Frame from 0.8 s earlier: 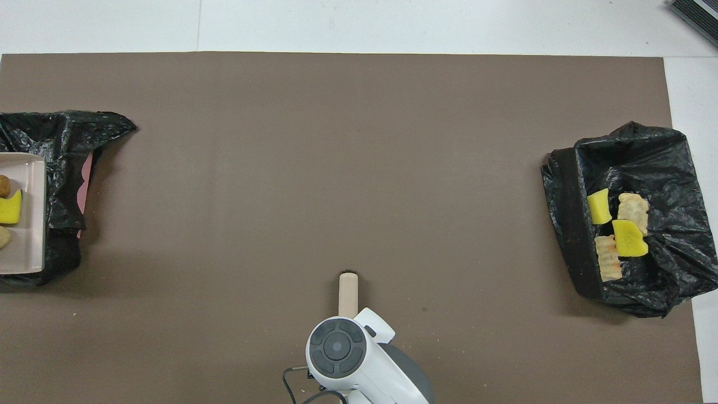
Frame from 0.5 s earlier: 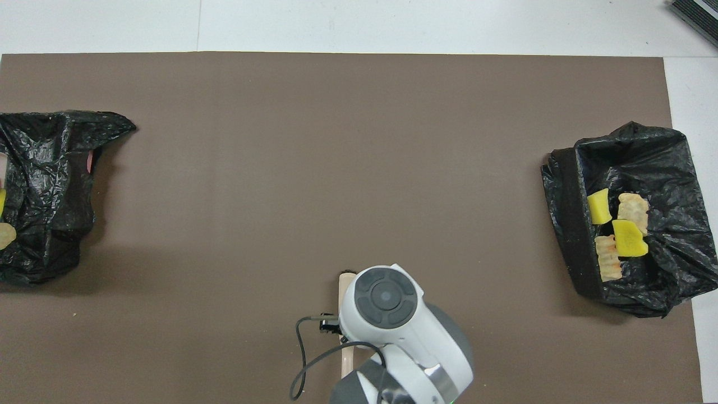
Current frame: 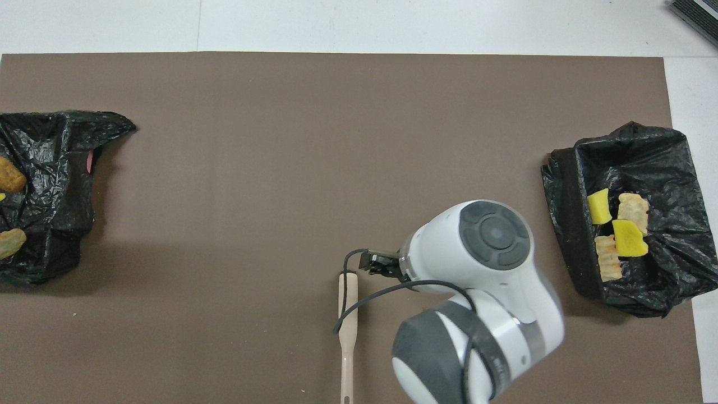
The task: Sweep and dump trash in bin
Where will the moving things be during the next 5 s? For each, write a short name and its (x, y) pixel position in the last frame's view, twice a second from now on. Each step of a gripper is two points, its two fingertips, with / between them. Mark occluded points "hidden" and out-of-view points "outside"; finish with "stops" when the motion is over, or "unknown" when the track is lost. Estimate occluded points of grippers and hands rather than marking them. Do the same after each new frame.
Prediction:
beige dustpan: hidden hidden hidden (23, 199) (84, 205) (188, 180) (307, 174) (366, 184) (361, 191) stops
robot's left gripper: outside outside outside outside (5, 266)/outside (142, 238)/(128, 230) (282, 245)/(267, 239) (347, 249)/(333, 244) (351, 251)/(330, 245) (323, 218)/(279, 213) (225, 184)/(178, 181)
robot's right gripper: (451, 261)/(402, 249) (543, 220)/(483, 213) (597, 212)/(528, 202) (615, 202)/(550, 187) (641, 197)/(576, 178) (650, 196)/(585, 178) stops

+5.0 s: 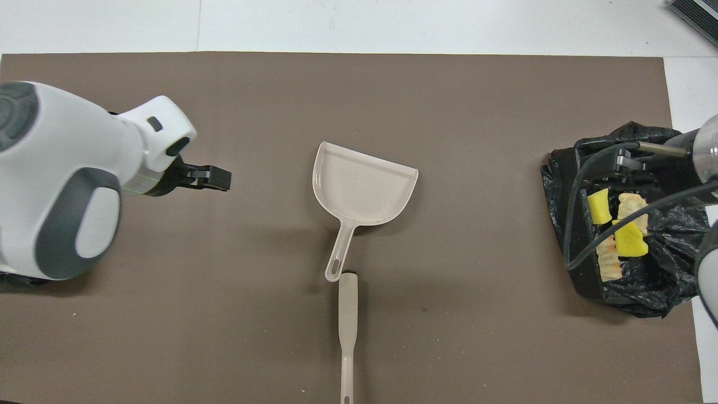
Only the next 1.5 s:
robot's left gripper: (225, 184)/(178, 181) (111, 184)/(60, 178) (70, 205)/(11, 201) (68, 211)/(10, 209)

